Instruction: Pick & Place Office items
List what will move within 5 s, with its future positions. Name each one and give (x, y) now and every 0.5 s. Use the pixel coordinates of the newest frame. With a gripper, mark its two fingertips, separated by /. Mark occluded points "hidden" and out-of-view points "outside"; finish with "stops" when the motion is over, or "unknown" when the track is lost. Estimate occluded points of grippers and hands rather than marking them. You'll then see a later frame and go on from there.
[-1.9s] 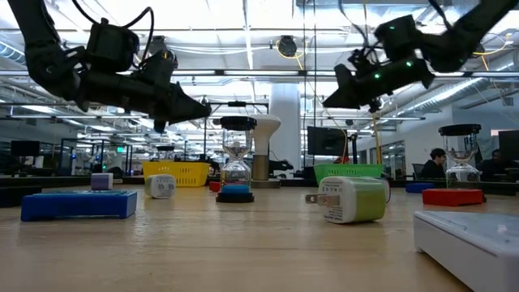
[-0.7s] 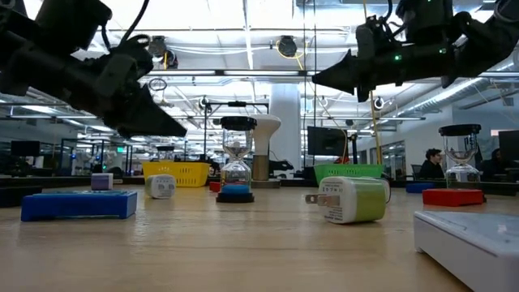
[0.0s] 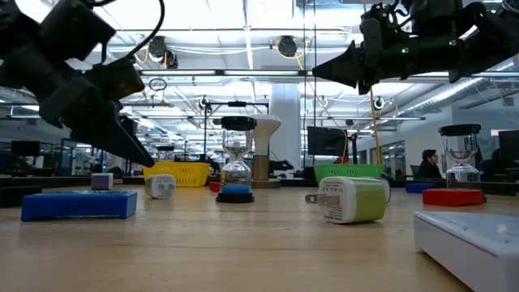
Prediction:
purple and white USB charger: (101, 182) (101, 182) (101, 182) (101, 182) (101, 182) (135, 169) (190, 146) (245, 124) (290, 148) (296, 169) (295, 175)
robot's left gripper: (154, 164)/(144, 162) (171, 155)/(149, 156) (167, 153)/(151, 151) (110, 153)/(116, 154) (103, 171)/(112, 171) (99, 182)/(104, 184) (135, 166)/(139, 166) (245, 120)/(247, 115) (294, 149)/(298, 146) (296, 168)/(301, 165) (293, 172)/(298, 171)
robot's right gripper: (312, 70)/(312, 70) (313, 72)/(313, 72) (315, 74)/(315, 74) (315, 88)/(315, 88) (316, 81)/(316, 81) (316, 83)/(316, 83) (318, 88)/(318, 88) (318, 79)/(318, 79) (316, 80)/(316, 80) (317, 93)/(317, 93) (319, 92)/(319, 92)

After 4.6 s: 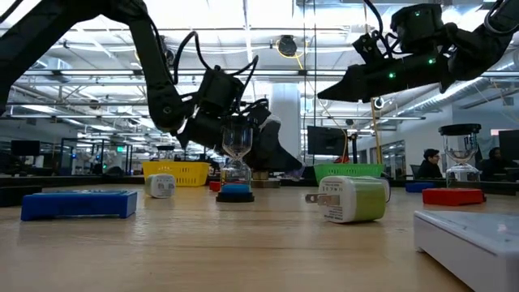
purple and white USB charger: (295, 172) (296, 176) (296, 180) (295, 182) (293, 183) (293, 183) (293, 183) (293, 183) (293, 183) (292, 183) (293, 174)
robot's left gripper: (295, 169)/(300, 167) (293, 173)/(298, 172) (295, 181)/(300, 180) (295, 181)/(302, 179) (292, 168)/(296, 167) (244, 145)/(245, 144) (207, 137)/(207, 137) stops
robot's right gripper: (317, 93)/(317, 93) (319, 92)/(319, 92) (319, 92)/(319, 92) (319, 92)/(319, 92) (318, 87)/(318, 87) (314, 103)/(314, 103) (310, 140)/(312, 140) (292, 156)/(299, 158) (287, 167)/(293, 166) (291, 176)/(295, 176) (287, 176)/(291, 176)

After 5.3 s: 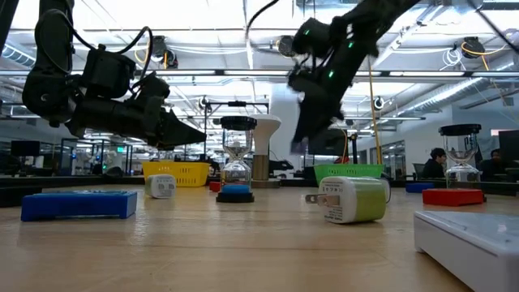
purple and white USB charger: (299, 145) (338, 145) (337, 165) (334, 174) hidden hidden hidden hidden hidden hidden hidden
robot's left gripper: (207, 139)/(207, 138) (207, 139)/(207, 138) (207, 139)/(207, 138) (206, 141)/(207, 140) (206, 141)/(206, 140) (206, 142)/(206, 141) (206, 142)/(206, 140) (220, 127)/(220, 124) (222, 128)/(222, 127) (217, 141)/(217, 141) (217, 141)/(217, 141)
robot's right gripper: (298, 136)/(304, 138) (335, 141)/(342, 142) (334, 164)/(342, 164) (327, 172)/(336, 174) (324, 165)/(336, 167) (321, 138)/(325, 139) (326, 138)/(327, 139) (337, 126)/(337, 127) (335, 80)/(335, 80) (332, 117)/(332, 117) (383, 135)/(384, 135)

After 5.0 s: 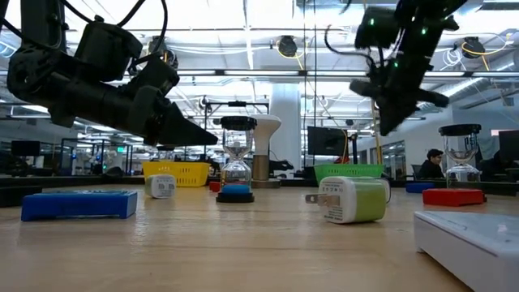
flat dark blue box: (419, 187) (419, 187) (419, 187) (414, 187) (409, 187) (406, 187) (405, 187) (405, 187) (405, 187) (399, 146) (393, 106)
robot's right gripper: (383, 135)/(384, 135) (411, 168)/(435, 169) (398, 182)/(425, 187) (383, 177)/(409, 182) (386, 173)/(417, 178) (394, 187)/(430, 190) (397, 187)/(417, 188) (397, 188)/(417, 188) (396, 190)/(411, 190) (388, 166)/(403, 169) (392, 117)/(405, 123)

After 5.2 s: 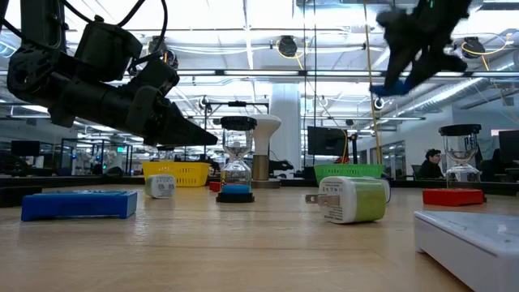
robot's right gripper: (387, 83)/(399, 91) (457, 53)/(470, 67) outside outside outside outside outside outside outside (388, 16)/(388, 16) (330, 63)/(330, 63)

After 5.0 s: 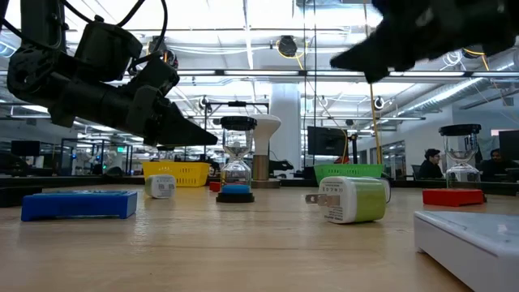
robot's left gripper: (217, 141)/(216, 141) (217, 141)/(216, 141) (217, 141)/(216, 141) (217, 140)/(217, 139) (219, 128)/(218, 127) (194, 106)/(194, 105) (189, 93)/(188, 91) (139, 79)/(137, 76) (77, 125)/(60, 117) (20, 172)/outside outside
robot's right gripper: (330, 63)/(330, 63) (323, 67)/(323, 67) (321, 59)/(321, 59) (319, 51)/(319, 51) (306, 79)/(306, 79) (305, 70)/(305, 70) stops

